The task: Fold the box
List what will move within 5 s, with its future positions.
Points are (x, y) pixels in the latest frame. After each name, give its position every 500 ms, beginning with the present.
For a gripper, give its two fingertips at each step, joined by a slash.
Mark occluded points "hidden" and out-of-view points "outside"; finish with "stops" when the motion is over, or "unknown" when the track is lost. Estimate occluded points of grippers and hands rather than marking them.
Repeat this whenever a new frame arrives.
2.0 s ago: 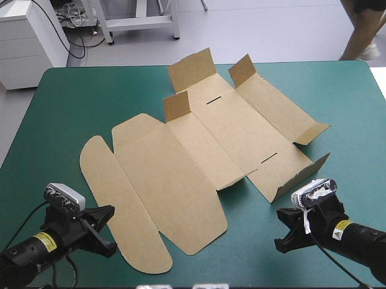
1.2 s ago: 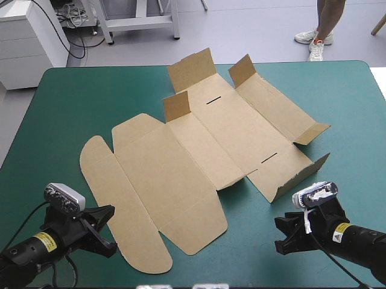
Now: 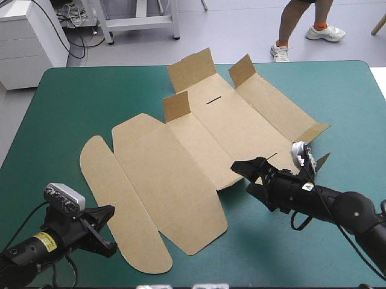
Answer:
brown cardboard box: (198, 158) (198, 158) (198, 158) (198, 158) (198, 158) (198, 158) (196, 156) (195, 153) (196, 162) (210, 171) (213, 169)
right gripper: (232, 166)/(246, 189) (236, 169)/(249, 197) (244, 168)/(254, 199) (241, 168)/(251, 199) (236, 165)/(244, 191) (233, 172)/(237, 183) (233, 179)/(235, 183) (233, 176)/(236, 179) (244, 170)/(246, 173) (265, 173)/(268, 174) (264, 151)/(267, 152)

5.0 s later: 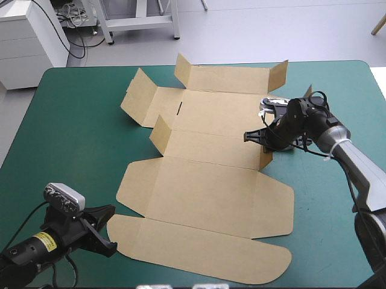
brown cardboard box: (213, 169) (224, 179) (218, 178) (214, 181) (213, 186) (213, 190) stops
left gripper: (113, 206)/(115, 210) (113, 206)/(115, 210) (113, 206)/(115, 210) (114, 206)/(115, 210) (114, 207)/(116, 211) (114, 207)/(116, 211) (113, 206)/(115, 210) (111, 204)/(113, 208) (107, 200)/(109, 204) (113, 167)/(115, 171) (99, 154)/(101, 159)
right gripper: (264, 150)/(267, 151) (260, 140)/(264, 139) (242, 124)/(245, 122) (222, 125)/(224, 122) (210, 130)/(211, 126) (209, 135)/(209, 131) (235, 112)/(247, 96) (273, 109)/(286, 95) (310, 138)/(321, 124) (315, 180)/(323, 166) (317, 190)/(326, 176)

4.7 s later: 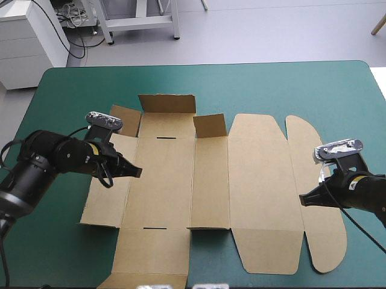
left gripper: (117, 154)/(119, 158) (84, 154)/(85, 159) (51, 154)/(52, 159) (42, 157)/(43, 161) (66, 164)/(52, 177) (93, 175)/(68, 190) (116, 183)/(91, 192) (125, 185)/(104, 192) (124, 187)/(111, 191) (123, 188)/(118, 190) (120, 188)/(117, 189)

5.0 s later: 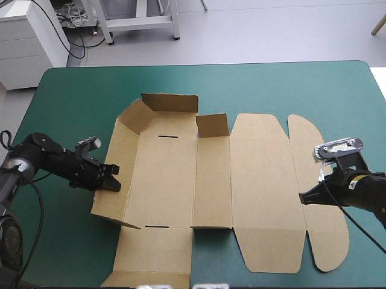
brown cardboard box: (217, 188) (215, 187) (212, 184) (213, 183) (214, 191) (207, 205) stops
left gripper: (120, 187)/(116, 189) (131, 151)/(128, 153) (150, 122)/(148, 124) (177, 112)/(176, 115) (185, 117)/(184, 121) (180, 130)/(179, 134) (182, 133)/(181, 136) (185, 135)/(184, 139) stops
right gripper: (317, 188)/(326, 175) (315, 186)/(323, 169) (315, 183)/(324, 163) (319, 184)/(328, 162) (320, 186)/(328, 164) (321, 186)/(329, 164) (321, 165)/(328, 143) (321, 144)/(326, 122) (308, 124)/(311, 102) (275, 104)/(278, 86) (267, 108)/(270, 89)

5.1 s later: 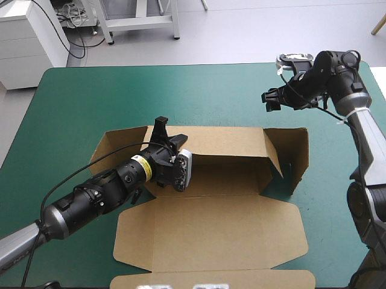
left gripper: (187, 137)/(186, 140) (188, 137)/(187, 140) (189, 136)/(188, 139) (191, 135)/(189, 139) (192, 134)/(191, 138) (192, 134)/(191, 138) (192, 134)/(191, 138) (193, 134)/(192, 138) (194, 134)/(192, 138) (196, 135)/(192, 161) (203, 155)/(198, 189)
right gripper: (267, 109)/(270, 90) (276, 128)/(278, 110) (279, 139)/(279, 121) (282, 151)/(280, 132) (285, 163)/(281, 143) (287, 184)/(279, 165) (283, 194)/(272, 175) (268, 188)/(256, 173) (262, 179)/(257, 165) (263, 168)/(259, 161) (263, 163)/(258, 160)

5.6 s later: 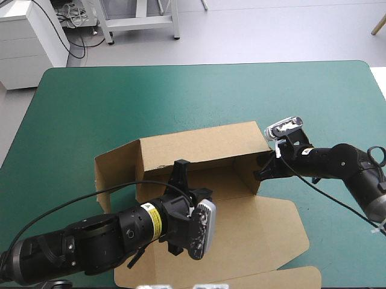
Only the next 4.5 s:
brown cardboard box: (205, 210) (207, 210) (212, 209) (220, 205) (229, 199) (230, 185) (228, 181) stops
left gripper: (212, 191)/(207, 220) (199, 156)/(200, 180) (139, 123)/(143, 136) (99, 120)/(102, 126) (90, 116)/(92, 120) (91, 113)/(93, 116) (92, 112)/(93, 116) (92, 113)/(93, 116) (96, 131)/(97, 135) (96, 130)/(98, 134)
right gripper: (262, 163)/(257, 160) (263, 163)/(258, 160) (270, 161)/(265, 158) (281, 157)/(276, 155) (283, 143)/(277, 142) (268, 122)/(261, 122) (267, 109)/(261, 101) (271, 98)/(265, 79) (270, 112)/(254, 119) (267, 117)/(249, 124)

